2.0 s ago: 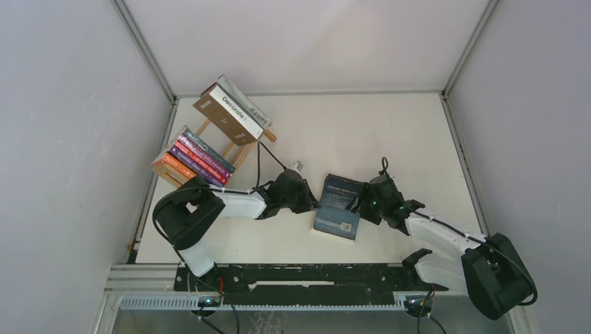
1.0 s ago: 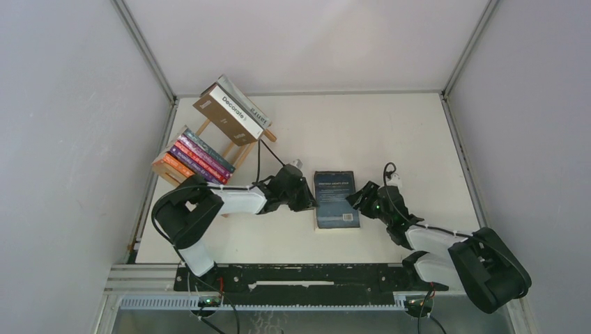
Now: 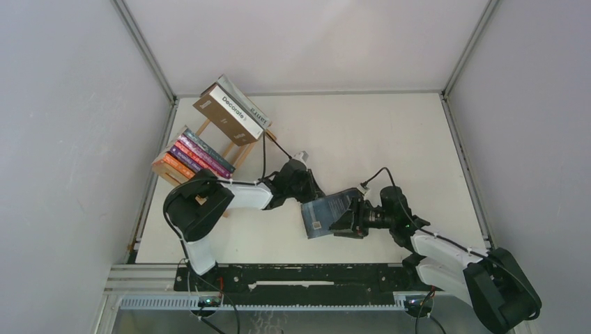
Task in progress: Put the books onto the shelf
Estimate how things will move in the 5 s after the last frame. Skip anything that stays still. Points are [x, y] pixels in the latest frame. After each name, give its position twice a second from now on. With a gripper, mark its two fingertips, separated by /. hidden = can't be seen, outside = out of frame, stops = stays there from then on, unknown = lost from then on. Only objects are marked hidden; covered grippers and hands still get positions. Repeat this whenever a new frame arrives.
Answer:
dark blue paperback book: [333, 213] [337, 223] [343, 243] [344, 244] [344, 244] [342, 243] [332, 237] [336, 238] [331, 238] [319, 226] [322, 219]
robot's left gripper: [323, 198]/[325, 197] [324, 210]/[324, 210] [320, 230]/[320, 230] [298, 209]/[298, 209] [306, 213]/[306, 213] [309, 225]/[318, 222] [311, 232]/[321, 230] [313, 245]/[322, 242] [309, 244]/[319, 239] [303, 219]/[310, 215] [311, 210]/[314, 209]
robot's right gripper: [328, 226]/[333, 231] [333, 224]/[338, 229] [337, 209]/[345, 214] [348, 209]/[359, 215] [364, 223]/[378, 230] [356, 232]/[370, 240] [345, 223]/[357, 232] [335, 210]/[346, 217] [331, 212]/[342, 218] [328, 220]/[339, 225] [331, 223]/[342, 228]

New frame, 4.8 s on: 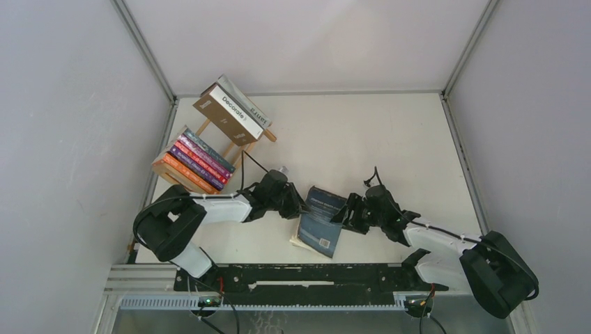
dark blue paperback book: [320, 221] [326, 213] [329, 214] [330, 213] [328, 202] [310, 175] [279, 153] [248, 131] [226, 121] [220, 133] [216, 137]
robot's left gripper: [309, 213]/[312, 211] [314, 205]/[316, 203] [317, 206]/[319, 204] [316, 207]/[318, 205] [304, 202]/[312, 196] [273, 192]/[282, 185] [248, 196]/[257, 190] [242, 201]/[251, 196] [239, 203]/[248, 200] [236, 205]/[244, 202] [235, 208]/[243, 205]
robot's right gripper: [330, 222]/[341, 227] [336, 227]/[348, 233] [333, 222]/[342, 229] [336, 217]/[338, 219] [339, 208]/[341, 208] [313, 177]/[315, 177] [270, 127]/[272, 125] [246, 113]/[248, 111] [233, 127]/[235, 125] [229, 136]/[231, 134] [222, 142]/[223, 140]

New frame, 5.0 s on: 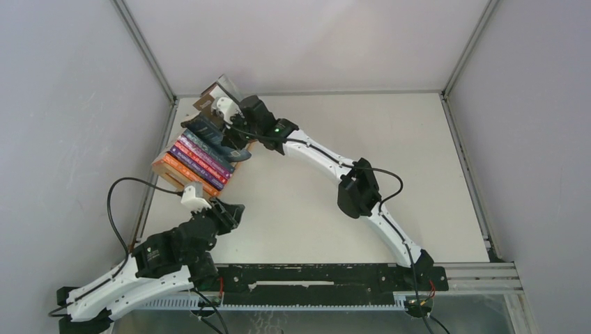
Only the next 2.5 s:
robot's left gripper: [235, 208]/[242, 205] [233, 210]/[241, 207] [233, 210]/[242, 208] [228, 206]/[237, 203] [238, 172]/[255, 166] [257, 148]/[277, 146]
robot's right gripper: [221, 143]/[223, 140] [218, 146]/[220, 143] [206, 153]/[211, 142] [214, 143]/[219, 131] [281, 107]/[295, 98] [357, 129]/[382, 128]

